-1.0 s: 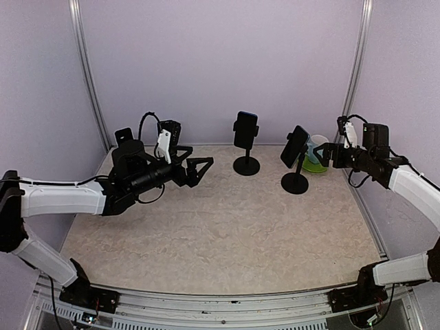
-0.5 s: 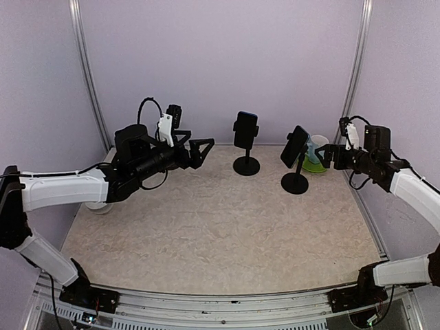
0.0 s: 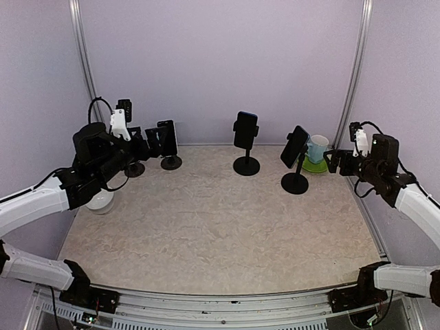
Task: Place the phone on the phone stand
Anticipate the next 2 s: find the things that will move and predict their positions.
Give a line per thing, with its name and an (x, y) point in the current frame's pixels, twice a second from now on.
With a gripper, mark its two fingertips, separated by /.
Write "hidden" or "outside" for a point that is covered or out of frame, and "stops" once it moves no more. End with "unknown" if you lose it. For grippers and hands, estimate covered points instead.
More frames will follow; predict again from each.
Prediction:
robot's left gripper: (140, 130)/(166, 129) (106, 144)/(133, 138) (86, 145)/(112, 139) (92, 149)/(118, 146) (92, 149)/(118, 146)
robot's right gripper: (325, 154)/(348, 154) (332, 150)/(357, 151) (335, 154)/(360, 154) (338, 153)/(364, 153) (338, 154)/(363, 153)

